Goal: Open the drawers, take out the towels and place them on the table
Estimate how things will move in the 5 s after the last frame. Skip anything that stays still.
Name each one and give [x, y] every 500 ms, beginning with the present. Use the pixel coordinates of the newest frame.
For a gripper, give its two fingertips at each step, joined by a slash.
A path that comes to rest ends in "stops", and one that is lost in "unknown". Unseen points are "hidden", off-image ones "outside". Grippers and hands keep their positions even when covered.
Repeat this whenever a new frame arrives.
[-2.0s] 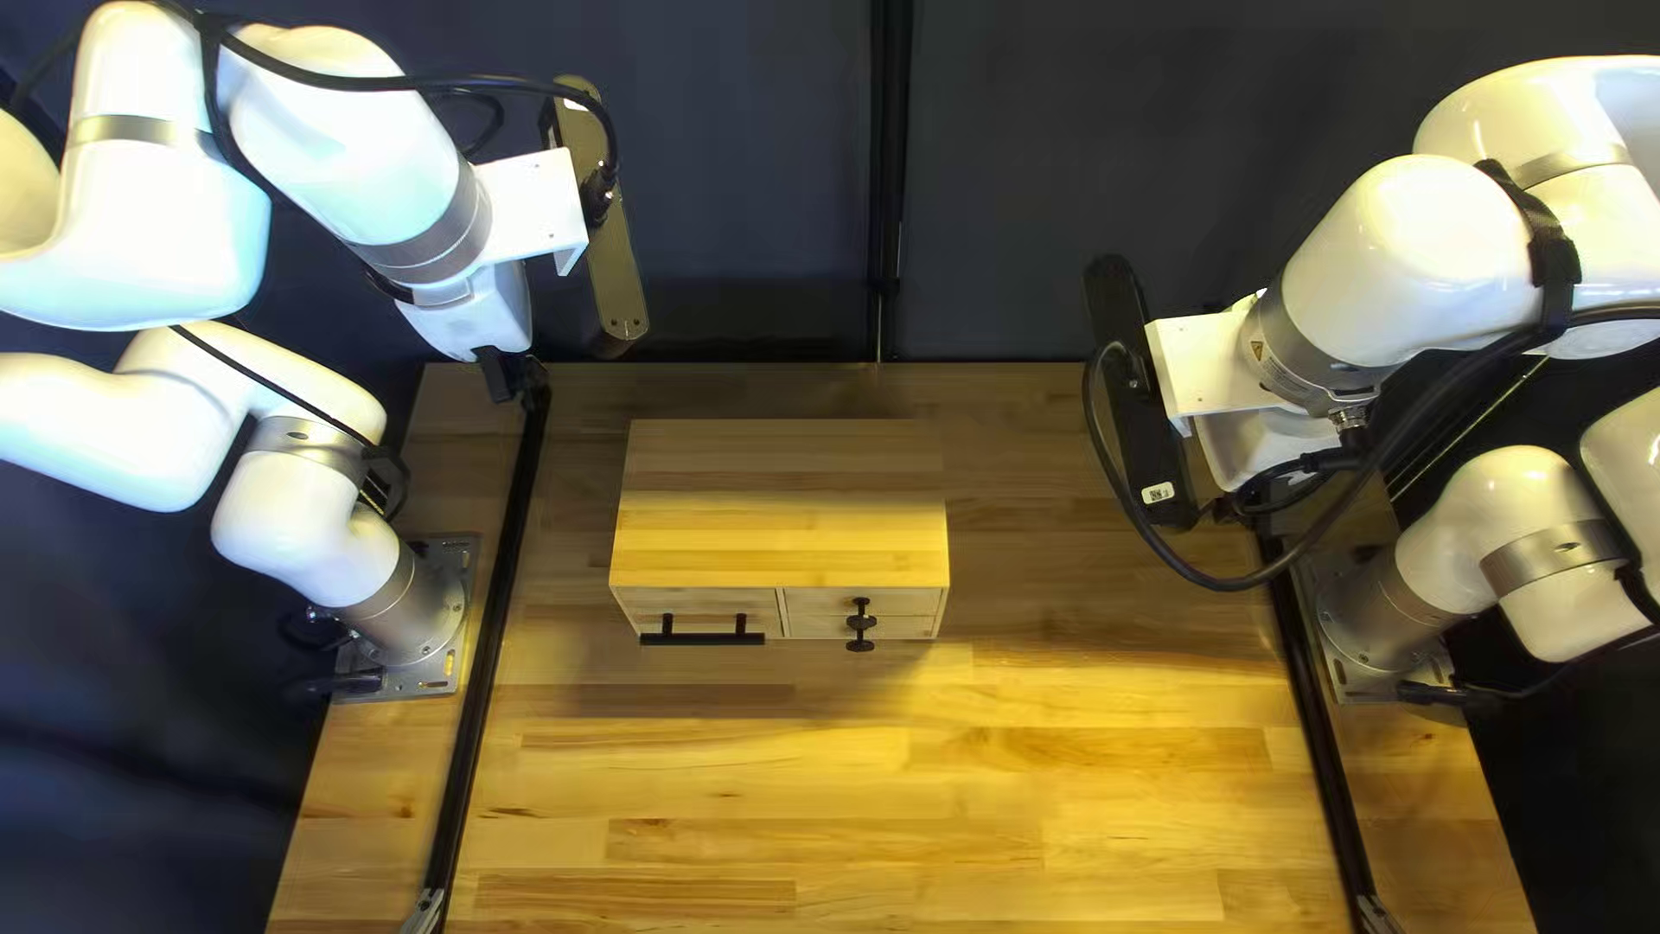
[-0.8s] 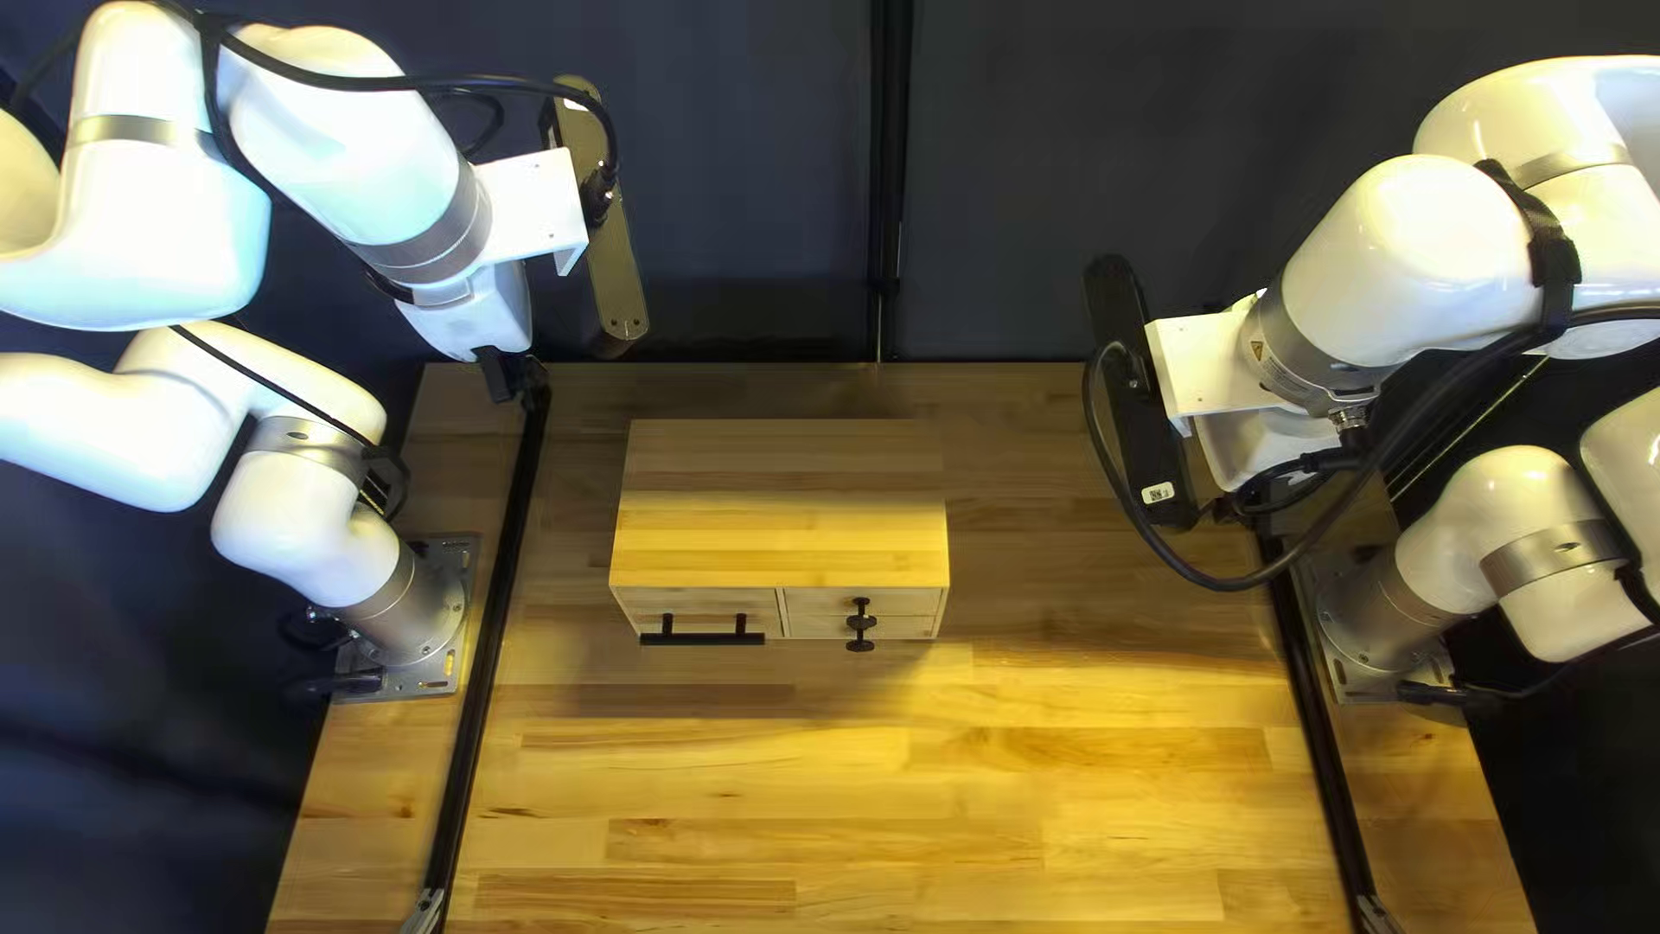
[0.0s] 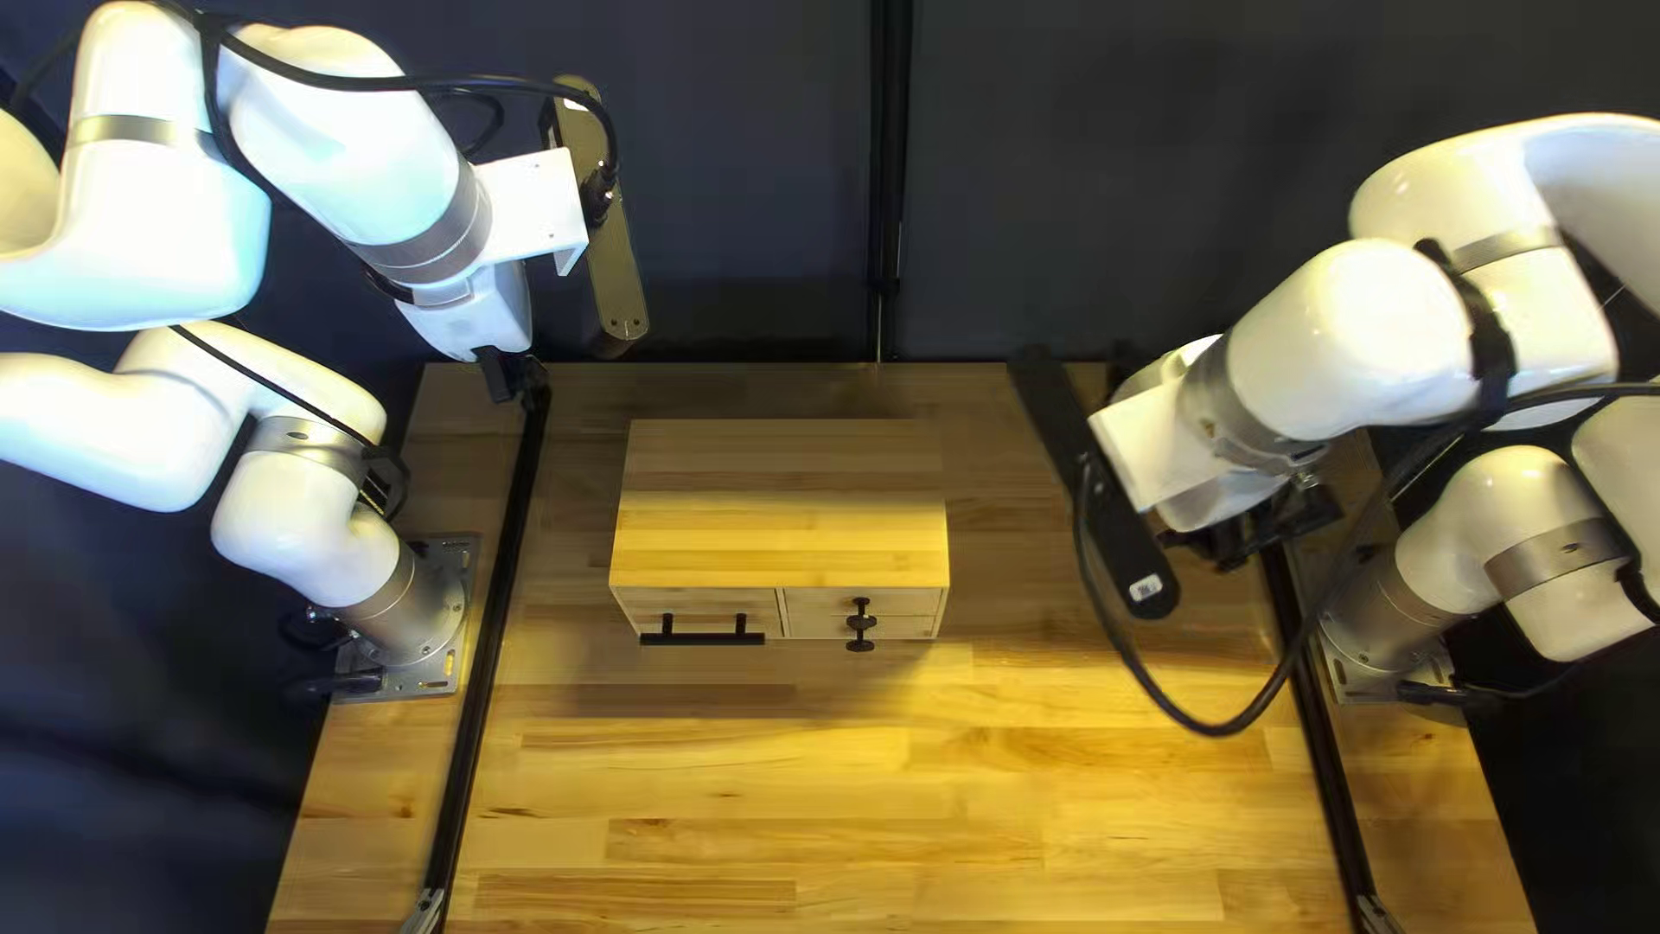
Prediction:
right gripper: [1115, 423]/[1183, 540] [1005, 445]/[1096, 540] [962, 473]/[1063, 551] [920, 501]/[1031, 562] [884, 545]/[998, 586] [851, 598]/[965, 619] [817, 651]/[931, 651] [799, 677]/[910, 669] [801, 664]/[910, 662] [807, 640]/[916, 646] [809, 632]/[918, 633]

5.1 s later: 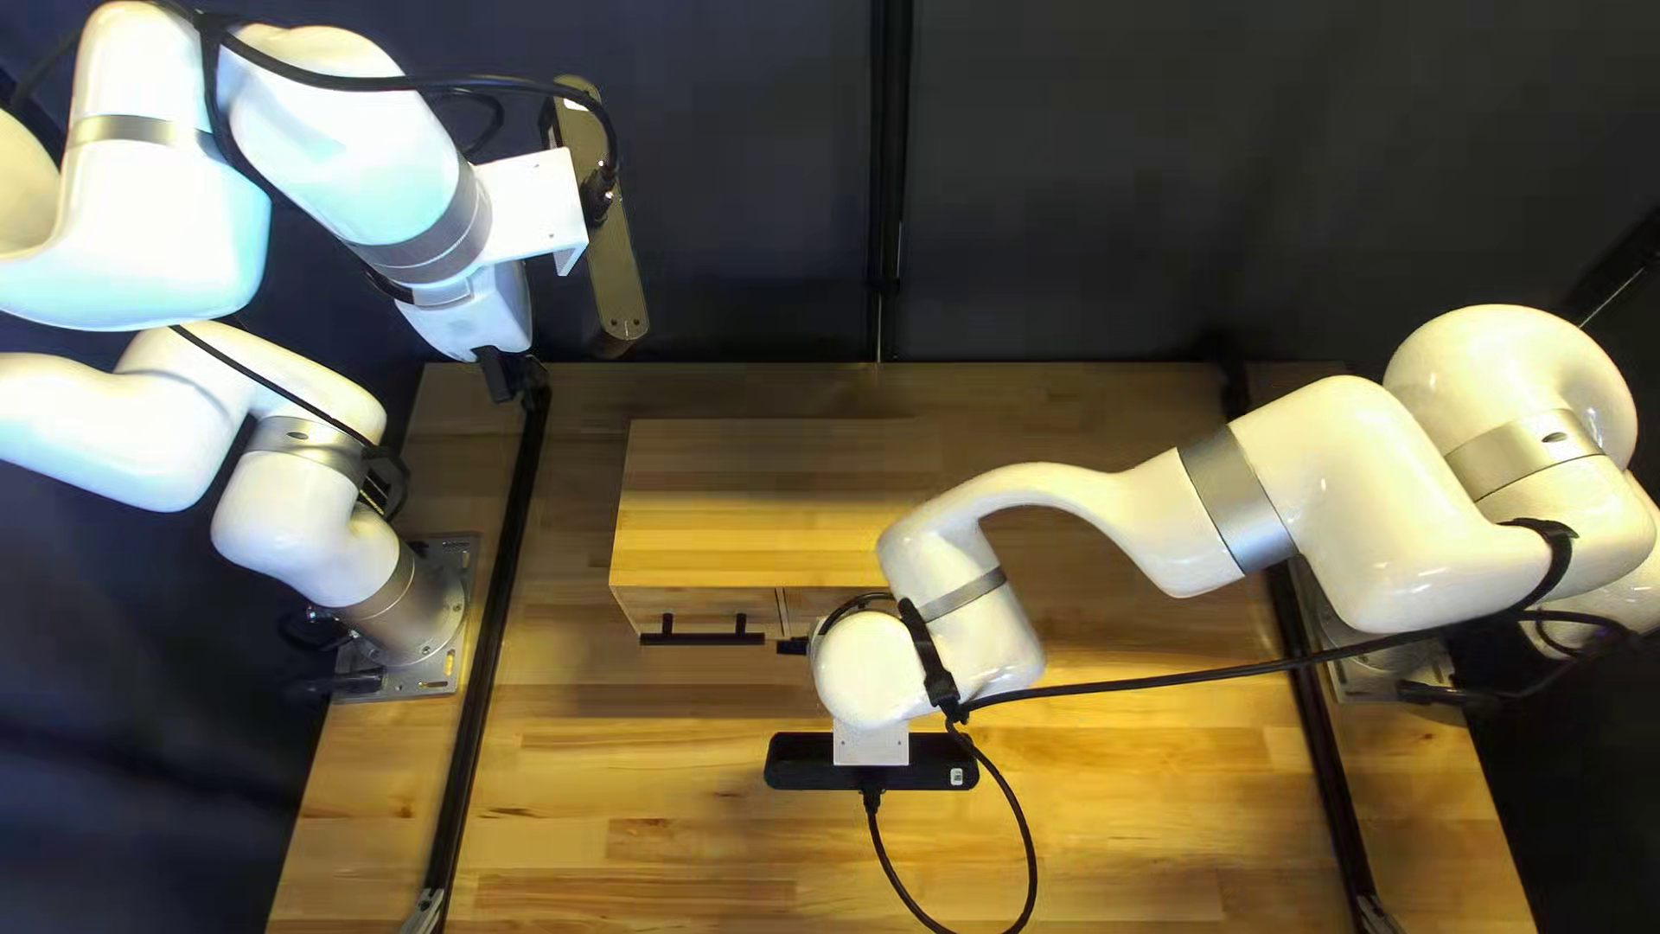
wooden drawer with black knob: [864, 602] [864, 602] [864, 602] [864, 602] [862, 609] [856, 624] [848, 636] [838, 647] stops
blue towel: hidden hidden hidden hidden hidden [844, 607] [838, 619] [831, 633] stops
right gripper: [809, 630]/[918, 630] [804, 625]/[913, 625] [806, 624]/[911, 624] [827, 622]/[890, 622] [846, 635]/[867, 635] [841, 664]/[862, 664] [833, 691]/[853, 690] [821, 711]/[843, 709] [802, 717]/[846, 714] [769, 708]/[878, 709] [769, 701]/[872, 711]

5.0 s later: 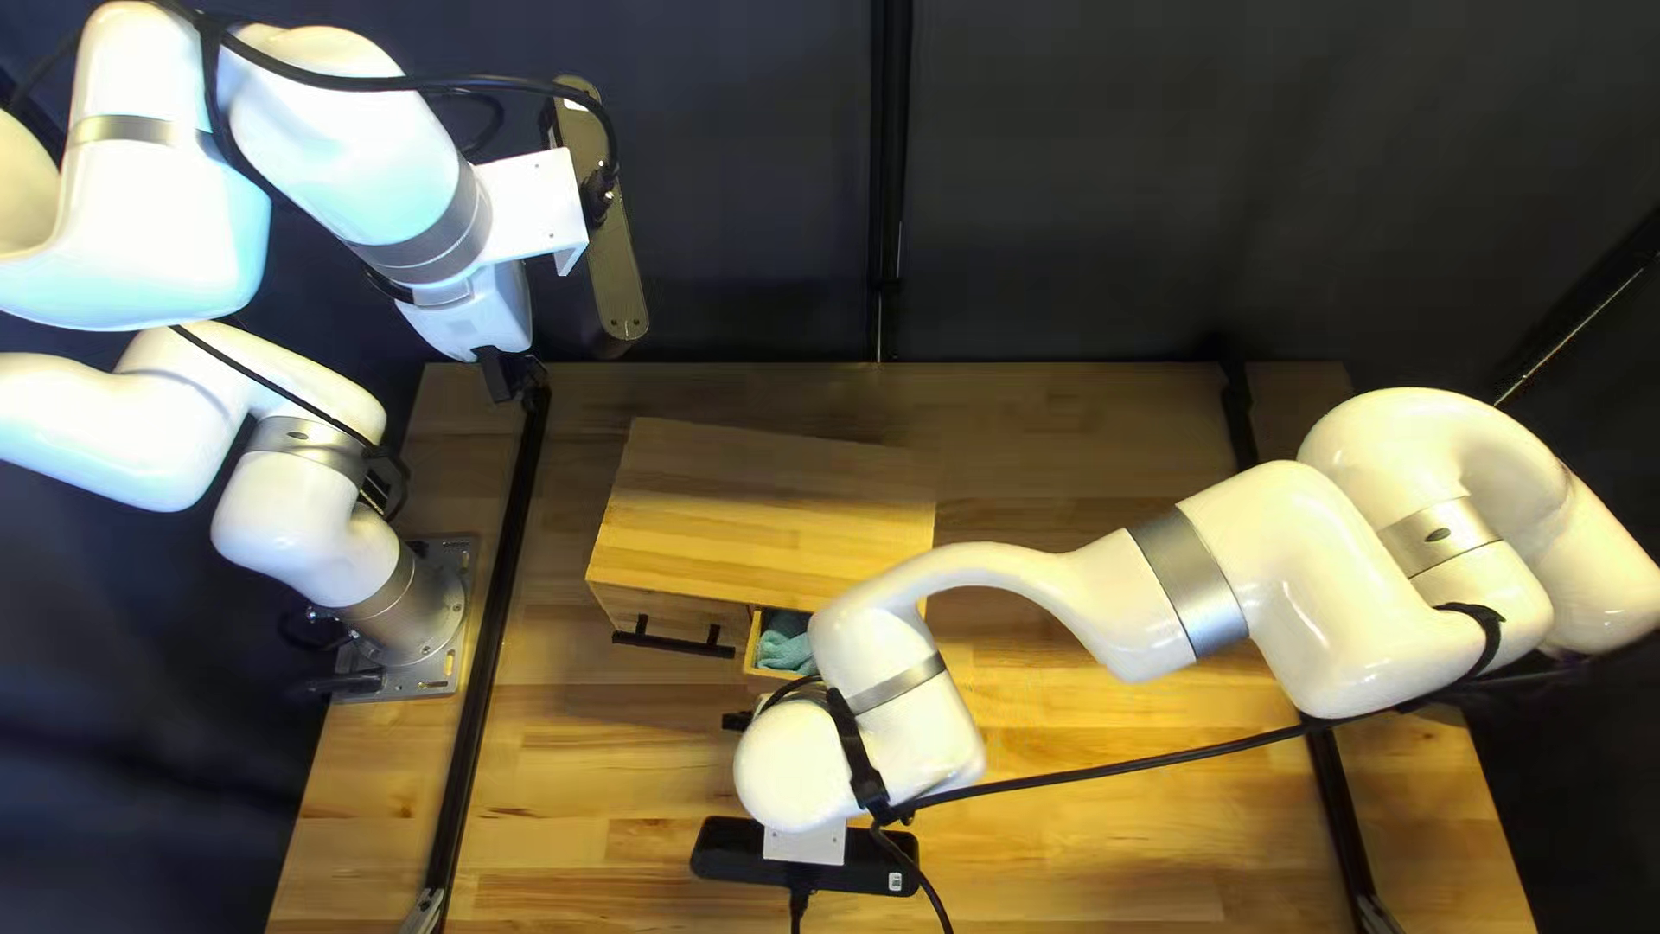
right gripper: [765, 700]/[874, 711] [818, 713]/[842, 716] [815, 747]/[836, 750] [765, 742]/[870, 755] [760, 729]/[873, 748] [763, 689]/[876, 721] [775, 658]/[881, 704] [793, 646]/[889, 705] stops

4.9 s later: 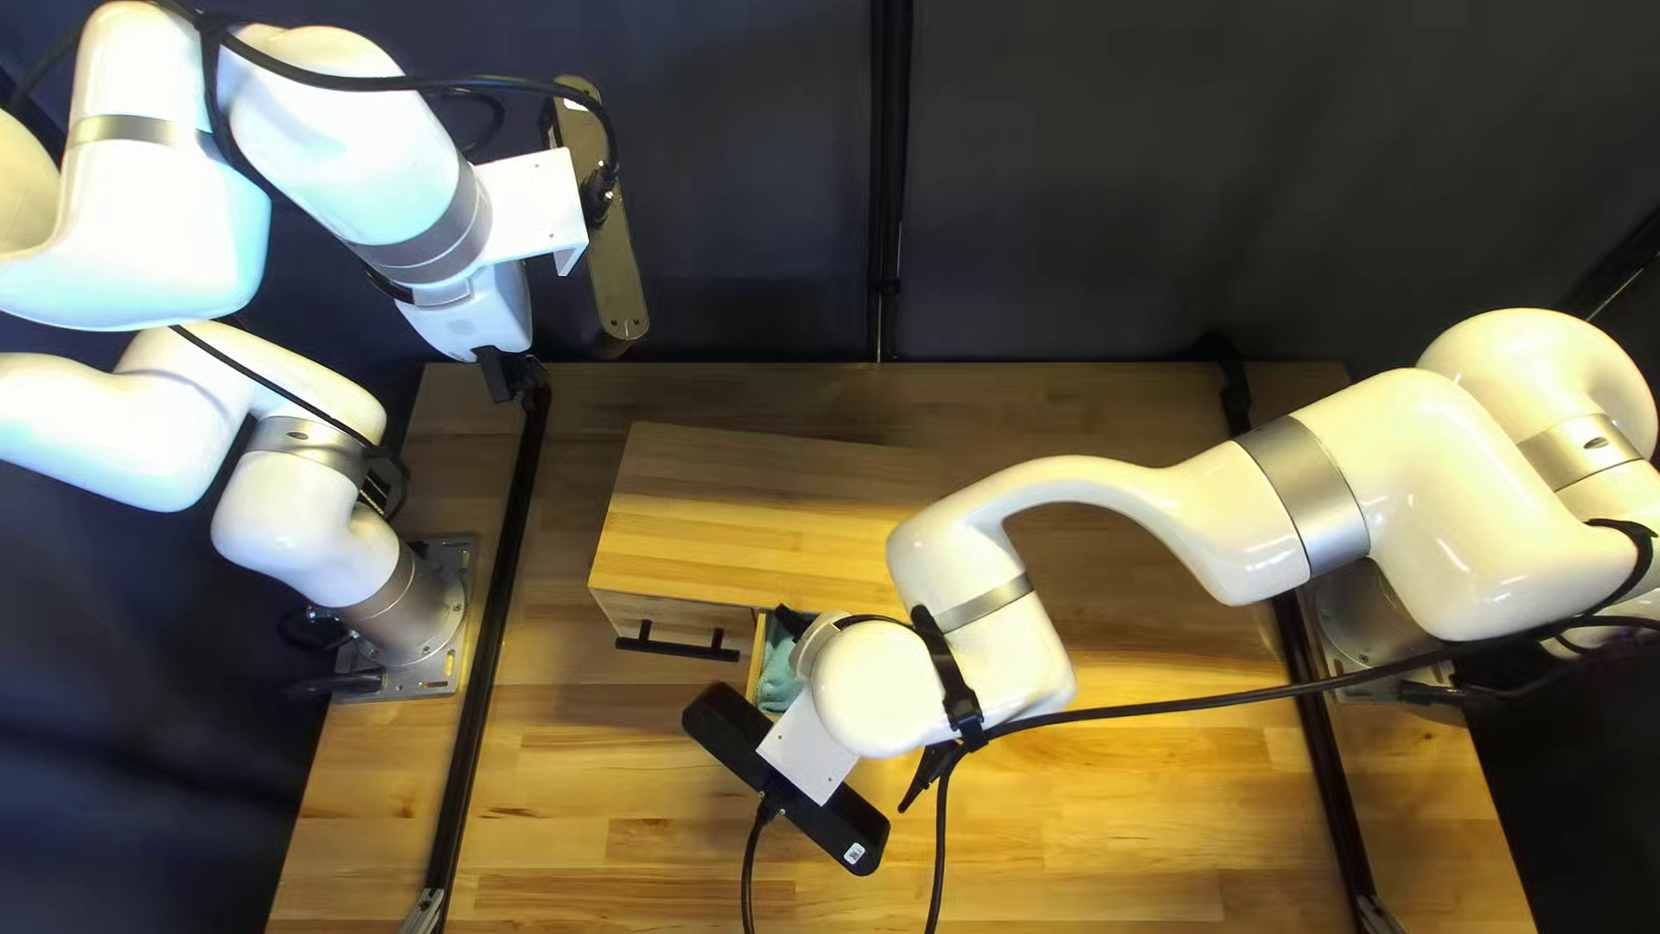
blue towel: [827, 672] [827, 672] [827, 672] [828, 672] [829, 672] [830, 672] [834, 670] [839, 665] [847, 653] [891, 636] [975, 611]
right gripper: [801, 638]/[890, 703] [798, 638]/[886, 701] [794, 638]/[882, 699] [795, 641]/[875, 695] [816, 656]/[852, 680] [825, 658]/[841, 670] [835, 652]/[851, 663] [859, 632]/[874, 643] [881, 604]/[897, 614] [928, 563]/[944, 573] [1023, 496]/[1039, 506]

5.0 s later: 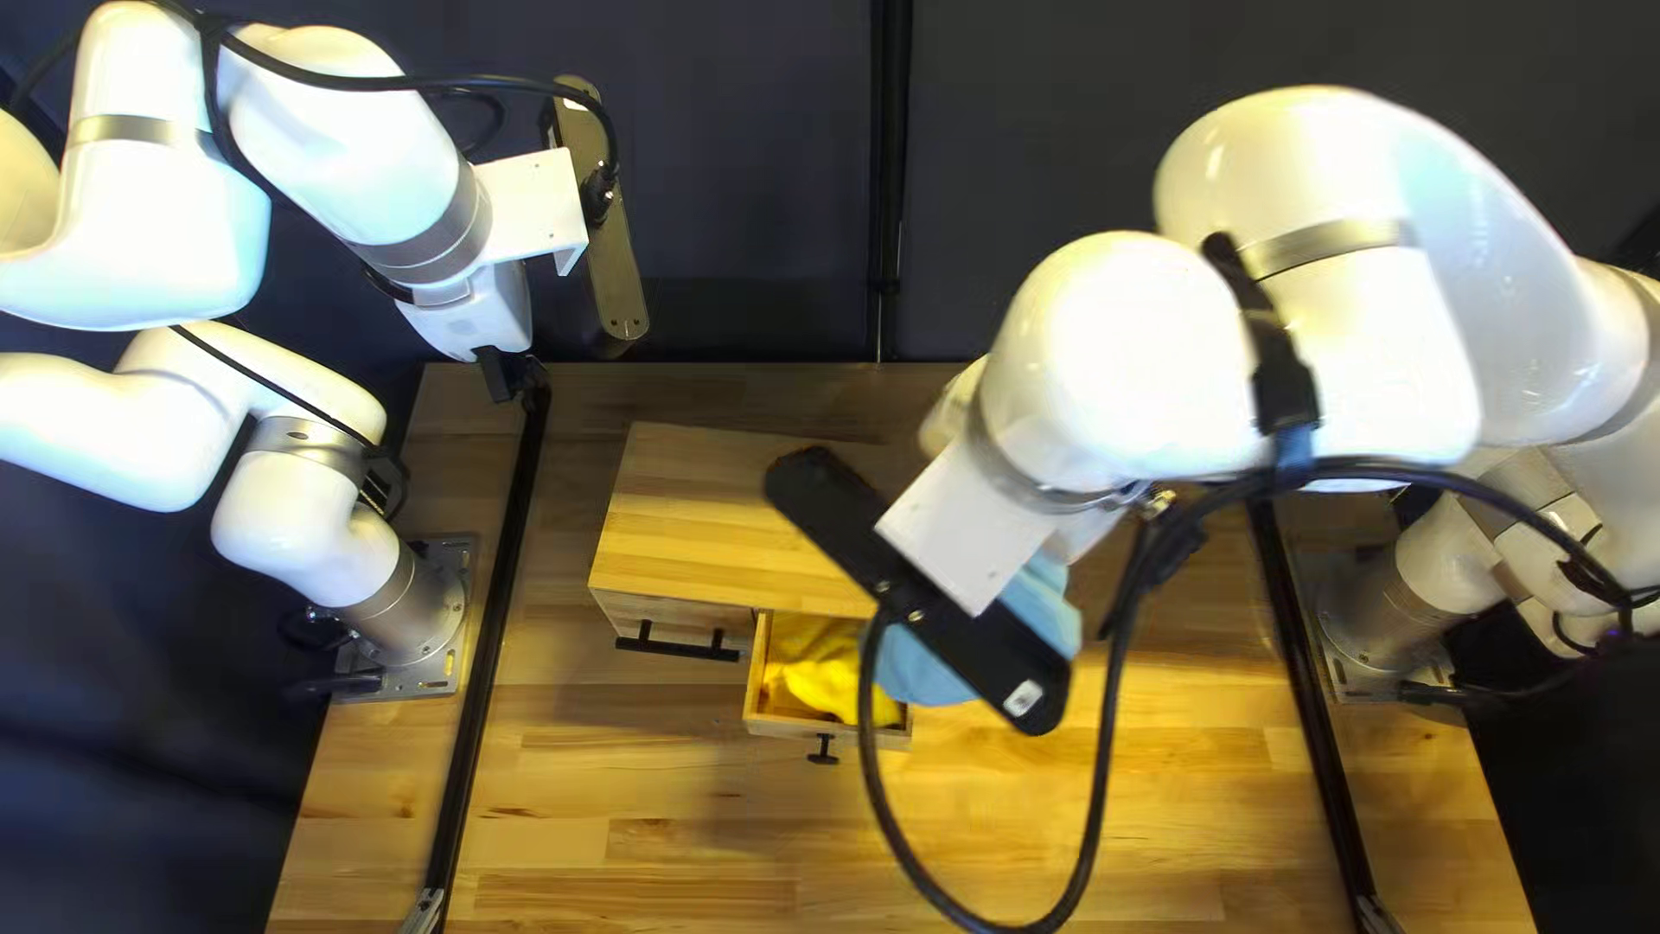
blue towel: [970, 615] [1030, 562] [1157, 601] [1185, 527] [1189, 514] [1112, 514] [1084, 546] [1084, 562] [1083, 579] [1078, 601] [1082, 620]
right gripper: [1014, 498]/[1030, 508] [1129, 473]/[1144, 484] [1232, 496]/[1245, 509] [1255, 451]/[1268, 464] [1224, 437]/[1237, 450] [1139, 459]/[1152, 472] [1105, 504]/[1118, 517] [1092, 550]/[1105, 563] [1079, 586]/[1099, 608] [1057, 570]/[1117, 637] [1031, 562]/[1112, 656]

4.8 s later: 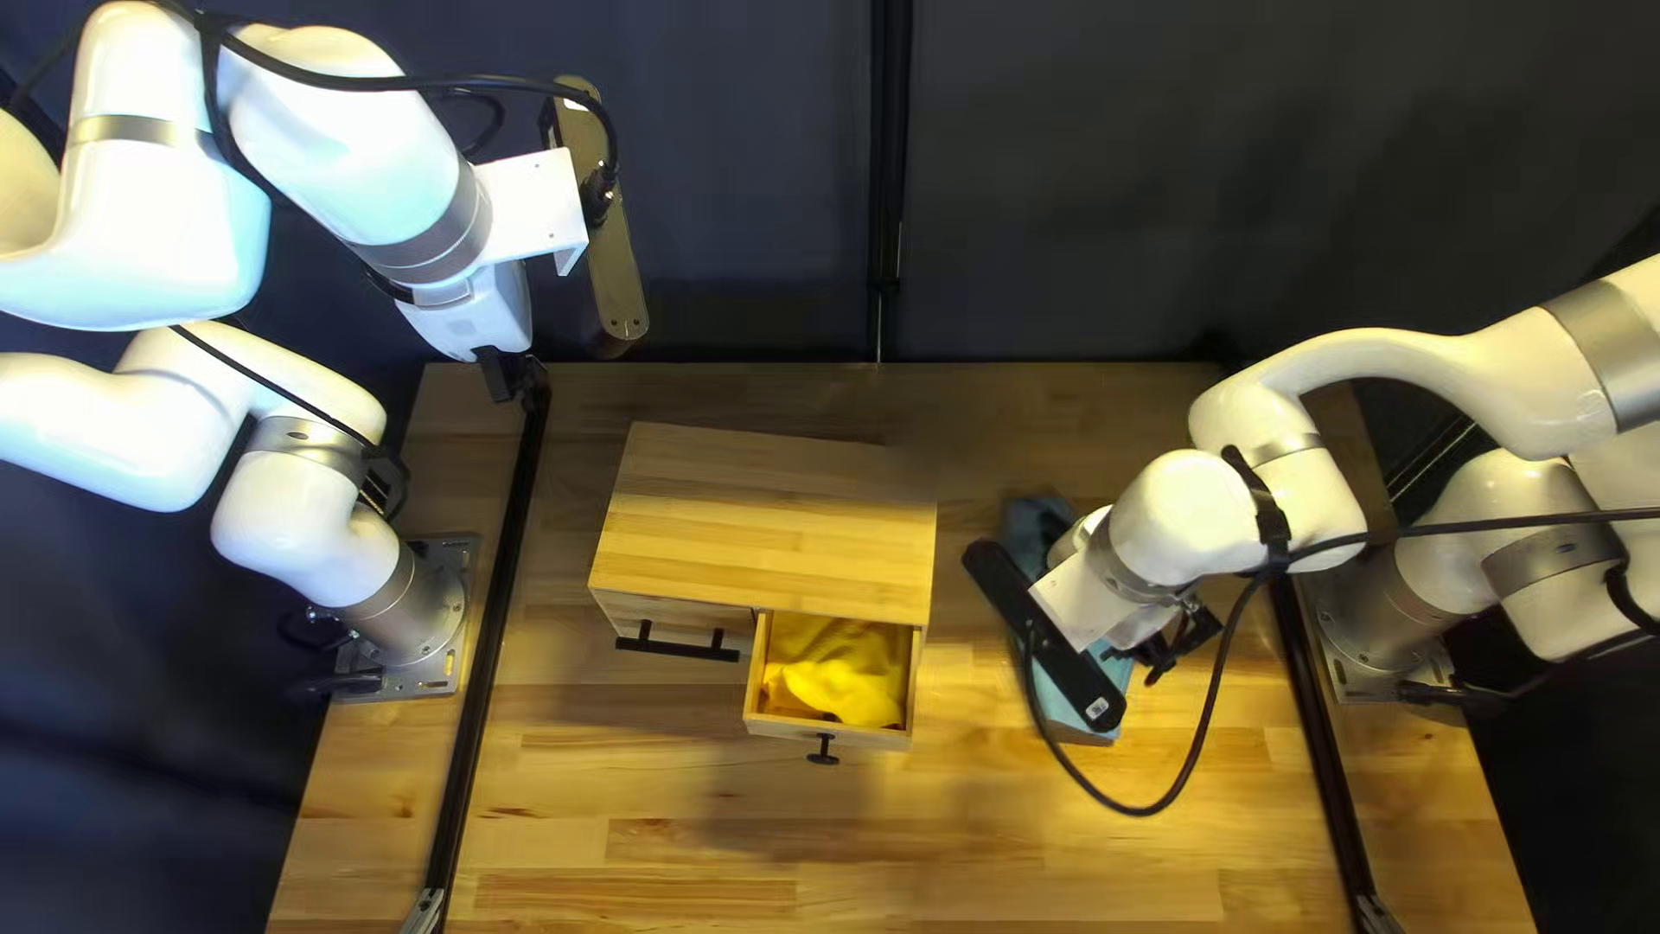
right gripper: [1040, 558]/[1120, 649] [1011, 571]/[1094, 672] [947, 557]/[1030, 657] [864, 543]/[954, 635] [818, 557]/[911, 640] [810, 569]/[905, 649] [804, 581]/[902, 653] [787, 605]/[892, 660] [779, 629]/[888, 672] [778, 645]/[885, 684] [783, 656]/[887, 693]

